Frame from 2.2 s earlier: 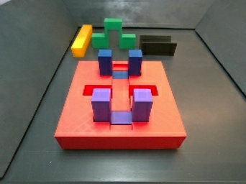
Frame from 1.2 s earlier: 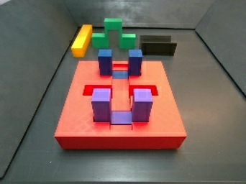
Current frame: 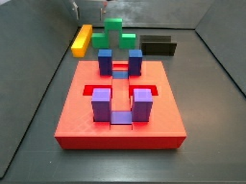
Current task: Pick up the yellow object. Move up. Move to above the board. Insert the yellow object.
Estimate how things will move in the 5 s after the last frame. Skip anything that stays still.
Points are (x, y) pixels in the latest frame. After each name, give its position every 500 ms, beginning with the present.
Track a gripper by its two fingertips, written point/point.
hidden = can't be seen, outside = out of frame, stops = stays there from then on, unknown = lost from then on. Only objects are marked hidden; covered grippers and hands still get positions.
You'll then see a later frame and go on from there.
gripper: (101, 20)/(79, 18) (97, 27)/(76, 26) (95, 29)/(74, 28) (95, 30)/(74, 30) (95, 31)/(75, 32) (96, 31)/(76, 31) (96, 32)/(75, 32) (95, 32)/(75, 31) (98, 31)/(78, 31) stops

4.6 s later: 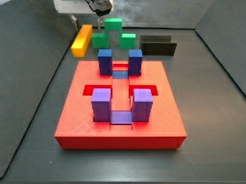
gripper: (99, 30)/(79, 30) (101, 29)/(81, 29) (104, 32)/(84, 32) (102, 32)/(82, 31) (102, 29)/(82, 29) (96, 27)/(76, 27) (97, 28)/(76, 29) (95, 31)/(75, 31) (94, 34)/(73, 34) stops

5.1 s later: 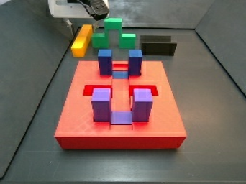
gripper: (94, 35)/(74, 34) (94, 34)/(74, 34) (95, 30)/(74, 30) (93, 31)/(72, 30) (88, 33)/(68, 32) (88, 35)/(68, 33) (88, 36)/(67, 35) (88, 37)/(68, 35) (90, 39)/(70, 37) (86, 39)/(77, 38) (87, 39)/(78, 38)

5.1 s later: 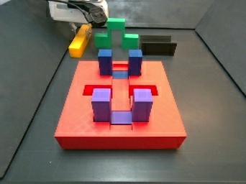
yellow bar: (80, 41) (79, 39) (80, 38) (75, 15) hidden hidden hidden hidden hidden hidden (119, 56)
gripper: (87, 39)/(78, 38) (86, 37)/(77, 37) (87, 35)/(77, 35) (83, 14)/(73, 14) outside outside outside outside outside (134, 3)/(111, 2) (131, 39)/(111, 38)

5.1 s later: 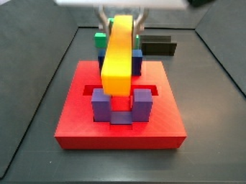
yellow bar: (119, 56) (121, 61) (123, 66) (125, 69) (125, 71) (124, 71) (124, 71) (123, 78) (123, 85) (123, 88) (123, 88)
gripper: (131, 45)/(111, 44) (129, 57)/(111, 56) (130, 58)/(112, 57) (133, 60)/(116, 59) (133, 60)/(115, 60) (130, 60)/(113, 60) (130, 60)/(113, 60) (129, 67)/(112, 68) (131, 75)/(115, 75) (131, 86)/(114, 86) (130, 82)/(114, 82)

